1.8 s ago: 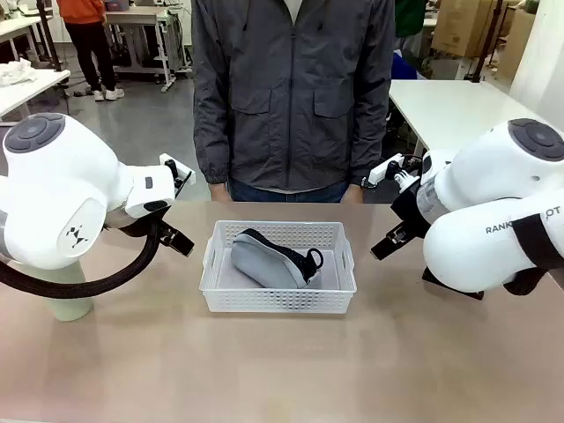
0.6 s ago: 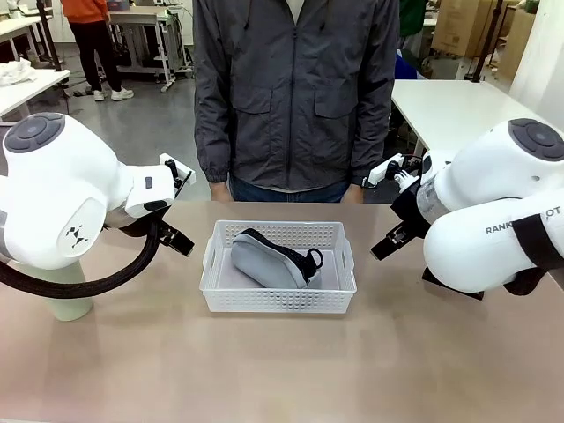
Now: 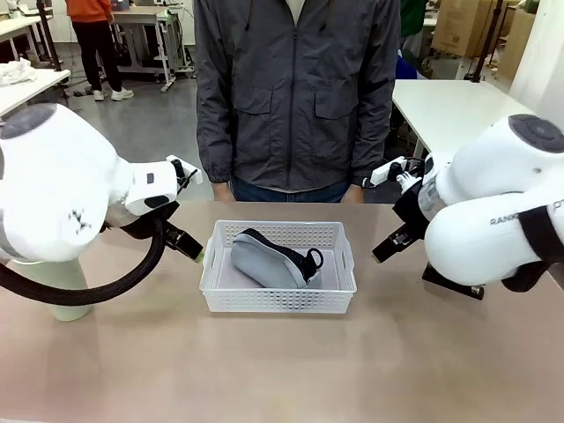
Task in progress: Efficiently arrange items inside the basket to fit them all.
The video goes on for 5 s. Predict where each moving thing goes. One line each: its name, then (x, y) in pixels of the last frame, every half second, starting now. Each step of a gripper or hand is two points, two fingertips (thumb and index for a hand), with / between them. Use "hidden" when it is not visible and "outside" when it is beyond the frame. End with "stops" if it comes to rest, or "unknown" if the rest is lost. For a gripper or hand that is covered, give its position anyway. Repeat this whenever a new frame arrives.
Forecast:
gray pouch with black zipper: (274, 261) (274, 261) (274, 261) (283, 243) (308, 255) (318, 259) stops
hand on the left: (234, 205)/(228, 219) (238, 198)/(230, 209) (251, 218)/(239, 234) (267, 201)/(260, 216) (301, 208)/(291, 228) (270, 204)/(261, 218) (223, 203)/(217, 214) (208, 207)/(202, 220) (204, 208)/(199, 221) (211, 206)/(206, 220) (232, 205)/(226, 218)
hand on the right: (340, 206)/(346, 219) (322, 196)/(327, 207) (275, 232)/(287, 243) (279, 220)/(299, 225) (304, 235)/(322, 245) (316, 216)/(328, 227) (317, 203)/(324, 215) (315, 206)/(321, 219) (314, 206)/(320, 219) (317, 206)/(323, 219) (335, 206)/(341, 219)
robot's left gripper: (195, 257)/(166, 238) (158, 226)/(135, 232) outside outside outside outside outside outside (69, 77)/(35, 103) (106, 158)/(68, 157) (109, 170)/(73, 169)
robot's right gripper: (405, 238)/(375, 257) (426, 229)/(397, 221) outside outside outside outside stops

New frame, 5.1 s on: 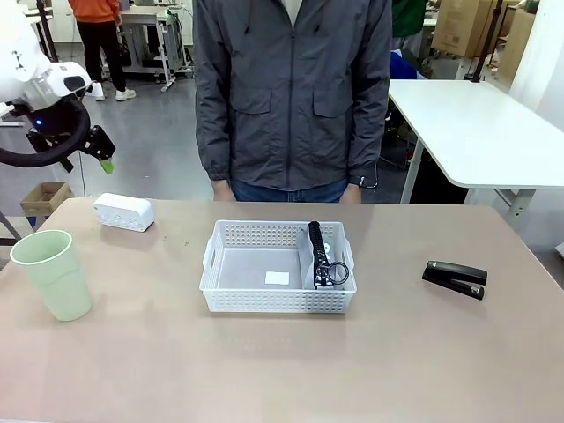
robot's left gripper: (109, 171)/(73, 170) (120, 167)/(82, 166) (118, 172)/(80, 171) (119, 172)/(82, 169) (112, 179)/(98, 159) (88, 191)/(109, 167) (88, 187)/(113, 163) (97, 197)/(120, 174) (112, 205)/(132, 182) (107, 219)/(129, 198) (111, 224)/(133, 205)

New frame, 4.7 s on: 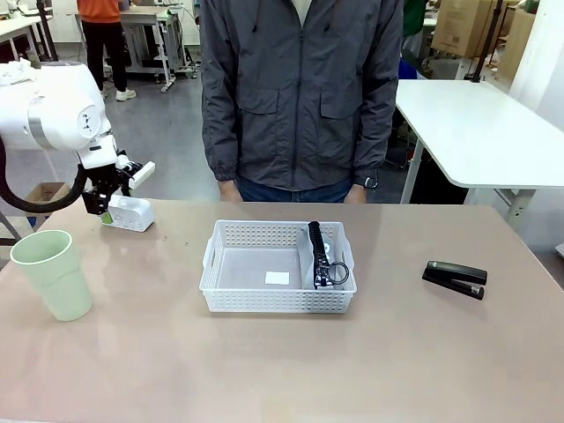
white rectangular speaker: (123, 212) (123, 212) (123, 212) (125, 211) (113, 192) (59, 164) (47, 158) (106, 167) (198, 185) (271, 204) (270, 230)
robot's left gripper: (108, 222)/(130, 202) (111, 224)/(133, 205) (123, 220)/(126, 217) (122, 219)/(124, 216) (105, 204)/(115, 193) (53, 171)/(61, 157) (48, 176)/(56, 160) (59, 171)/(66, 155) (185, 162)/(194, 146) (271, 223)/(283, 210) (258, 244)/(269, 232)

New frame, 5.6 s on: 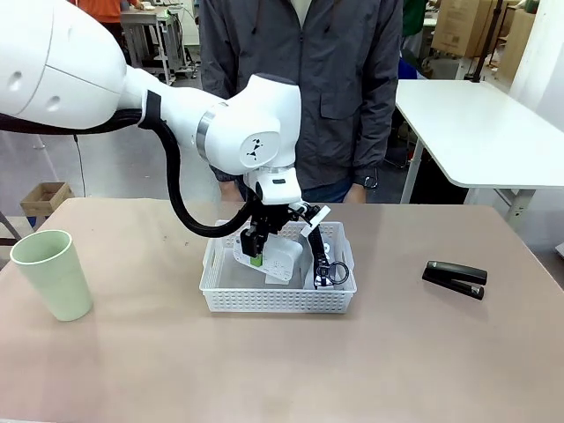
white rectangular speaker: (268, 255) (268, 257) (266, 264) (266, 264) (266, 264) (284, 263) (294, 263) stops
hand on the left: (243, 205)/(237, 218) (243, 205)/(237, 218) (242, 205)/(236, 218) (242, 206)/(236, 219) (242, 209)/(238, 226) (256, 216)/(263, 245) (264, 206)/(272, 233) (250, 199)/(251, 219) (227, 204)/(225, 221) (204, 210)/(199, 223) (210, 208)/(205, 221)
hand on the right: (343, 206)/(349, 219) (342, 206)/(348, 219) (342, 206)/(348, 219) (334, 205)/(339, 219) (295, 197)/(295, 218) (273, 209)/(280, 243) (267, 203)/(276, 240) (279, 195)/(285, 225) (302, 201)/(307, 222) (324, 206)/(329, 219) (324, 206)/(330, 219)
robot's left gripper: (256, 264)/(268, 252) (255, 266)/(272, 248) (253, 266)/(274, 246) (244, 241)/(266, 219) (152, 206)/(181, 180) outside/(27, 193) outside/(6, 191) outside/(27, 183) outside/(20, 185) stops

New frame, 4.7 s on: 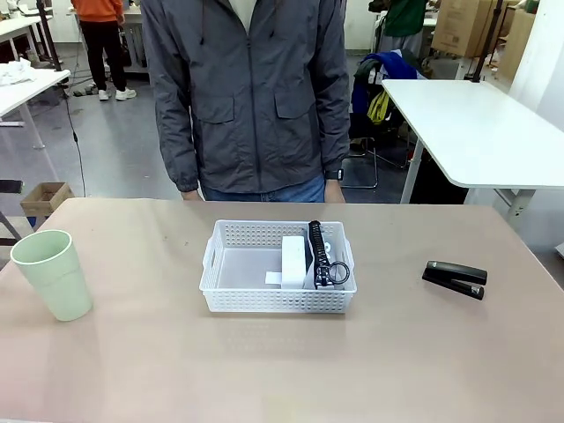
hand on the left: (204, 210)/(199, 223) (214, 207)/(209, 220) (244, 206)/(238, 219) stops
hand on the right: (324, 206)/(330, 219) (324, 206)/(330, 219) (351, 206)/(356, 219) stops
robot's right gripper: outside outside outside (545, 218)/(500, 209) (514, 255)/(467, 253) (514, 256)/(467, 254) (500, 254)/(459, 260) (470, 236)/(448, 261) (471, 241)/(456, 270) (465, 243)/(452, 271) (464, 244)/(451, 272)

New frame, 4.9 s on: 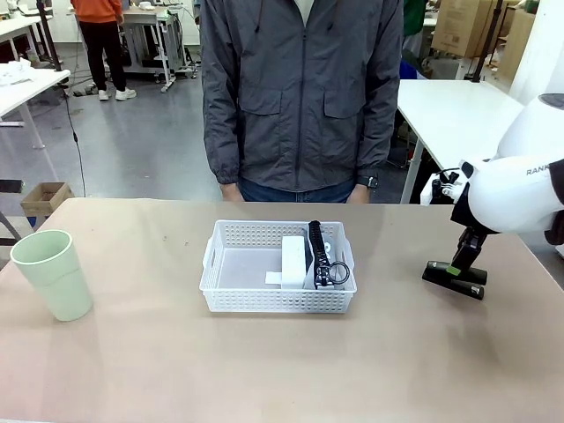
black stapler: (455, 278) (455, 278) (455, 278) (455, 277) (456, 274) (455, 272) (450, 268) (437, 260) (408, 248) (368, 233) (329, 219)
robot's right gripper: (464, 244)/(451, 271) (462, 256)/(451, 283) (457, 266)/(446, 291) (460, 273)/(456, 285) (459, 281)/(458, 281) (461, 274)/(457, 285) (456, 277)/(450, 285) (434, 265)/(426, 268) (432, 266)/(423, 269) (420, 255)/(411, 260) (352, 222)/(346, 233)

